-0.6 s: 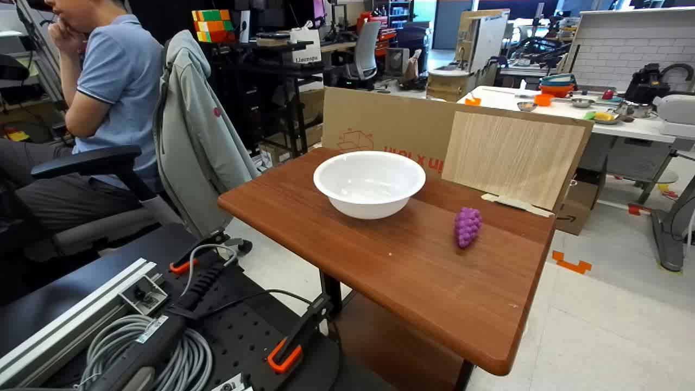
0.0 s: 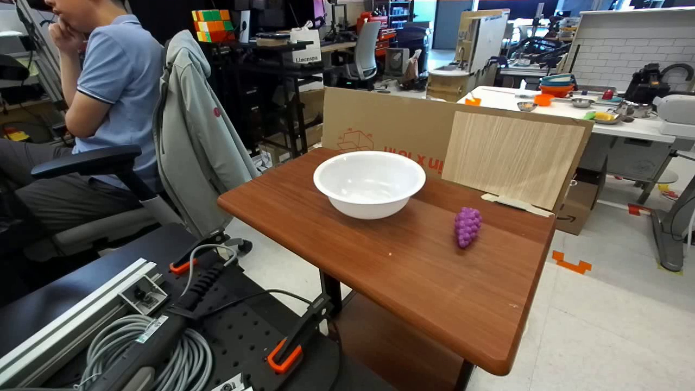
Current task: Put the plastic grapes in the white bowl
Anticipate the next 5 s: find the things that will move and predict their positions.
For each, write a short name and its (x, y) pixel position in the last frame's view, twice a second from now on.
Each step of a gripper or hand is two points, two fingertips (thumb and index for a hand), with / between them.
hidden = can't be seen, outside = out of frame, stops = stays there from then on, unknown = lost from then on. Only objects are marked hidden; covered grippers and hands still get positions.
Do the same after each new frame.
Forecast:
gripper: outside outside (428, 21)/(368, 21) (470, 100)/(425, 96) (491, 109)/(442, 108) (530, 117)/(456, 119) (508, 150)/(444, 152) (496, 170)/(436, 169) (516, 180)/(452, 177) (504, 201)/(443, 193) (486, 227)/(433, 214)

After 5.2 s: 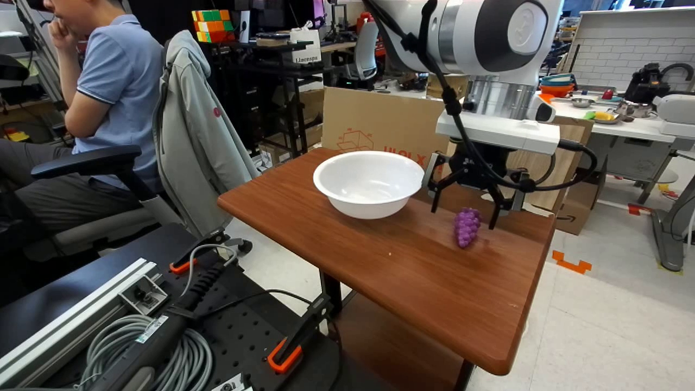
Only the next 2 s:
purple plastic grapes: (467, 226) (471, 226) (474, 202) (429, 192) (385, 181)
human hand: (68, 27)/(55, 18) (68, 27)/(55, 18) (68, 27)/(55, 18) (76, 31)/(65, 23) (83, 35)/(75, 28)
gripper: (489, 228)/(437, 213) (486, 237)/(458, 228) (486, 213)/(461, 206) (437, 148)/(414, 145) (390, 170)/(369, 167)

